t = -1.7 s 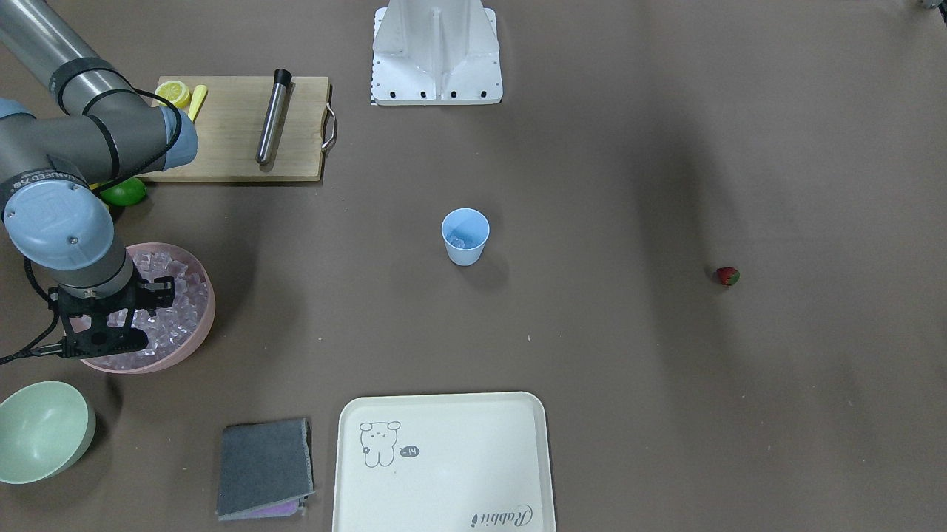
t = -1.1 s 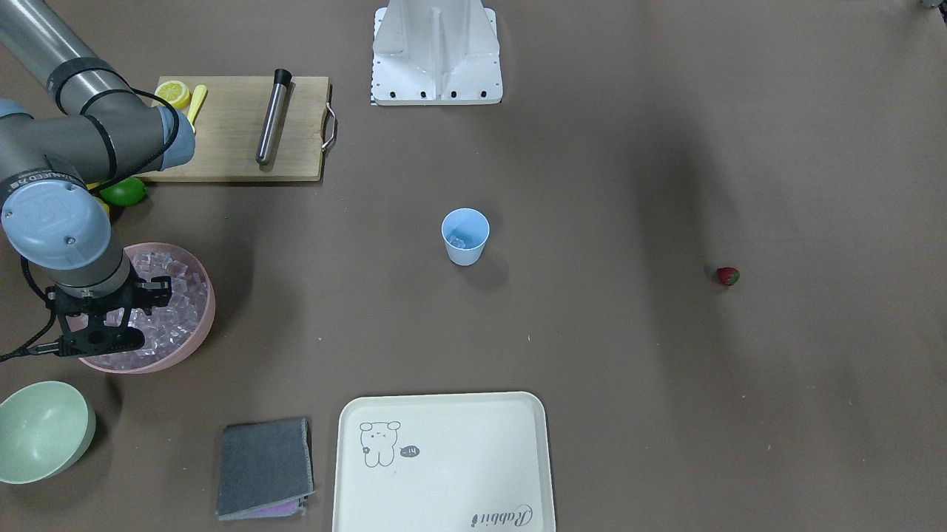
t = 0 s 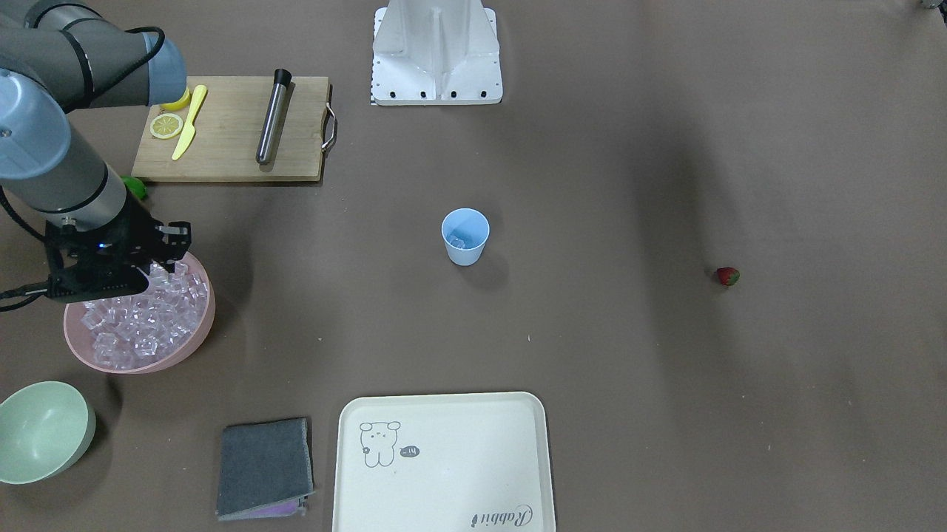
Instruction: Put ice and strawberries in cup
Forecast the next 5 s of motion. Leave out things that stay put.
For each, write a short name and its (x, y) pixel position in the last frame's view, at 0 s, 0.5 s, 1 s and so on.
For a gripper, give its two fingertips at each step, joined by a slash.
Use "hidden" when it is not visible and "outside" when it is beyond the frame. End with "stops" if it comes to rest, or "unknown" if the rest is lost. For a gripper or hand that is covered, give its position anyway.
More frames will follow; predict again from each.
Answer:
clear ice cube: (158, 275) (315, 227) (401, 211) (443, 214) (454, 221) (463, 228) (466, 236) stops
left gripper: (147, 272)/(170, 270) (304, 222)/(324, 223) (392, 206)/(411, 207) (435, 211)/(453, 211) (447, 216)/(464, 215) (438, 217)/(460, 216) (376, 205)/(420, 207) (307, 205)/(366, 209) (222, 231)/(284, 234) (189, 242)/(251, 244) (185, 243)/(247, 247)
right gripper: outside outside outside outside outside outside outside (897, 223)/(925, 237) (807, 226)/(854, 240) (754, 239)/(806, 251) (720, 256)/(772, 267)

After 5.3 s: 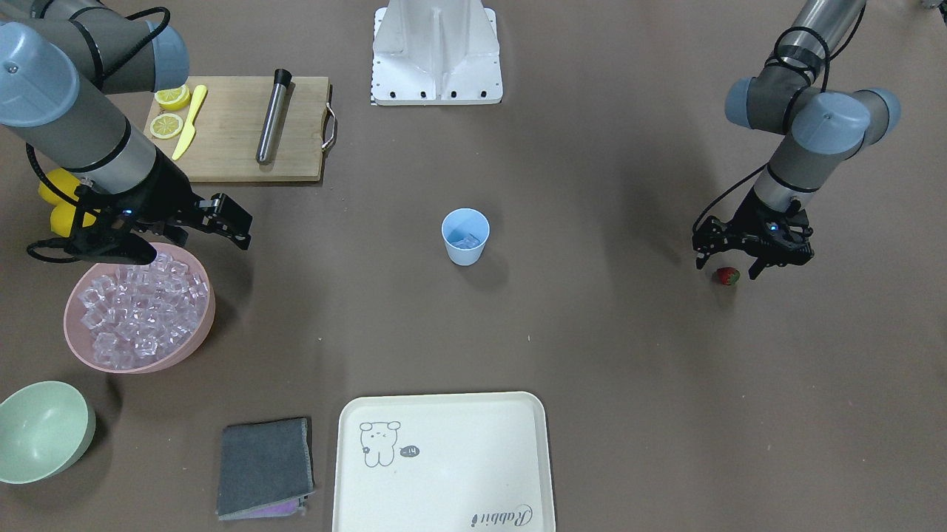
red strawberry: (727, 276) (727, 276) (738, 275) (733, 264) (585, 229) (473, 207) (462, 221) (466, 228) (470, 235) stops
left gripper: (182, 244)/(244, 248) (186, 245)/(248, 249) (188, 245)/(251, 250) (189, 245)/(251, 250) (187, 246)/(249, 250) (185, 246)/(247, 250) (184, 246)/(246, 250) (168, 247)/(231, 251) (151, 249)/(216, 252) (141, 250)/(206, 253) outside
right gripper: (700, 266)/(752, 276) (711, 272)/(744, 279) (729, 274)/(749, 279) (722, 261)/(744, 269) (574, 226)/(597, 232) (463, 204)/(485, 210) (454, 219)/(478, 223) (470, 218)/(510, 226) (486, 218)/(541, 228) (582, 234)/(645, 246) (819, 280)/(876, 292)

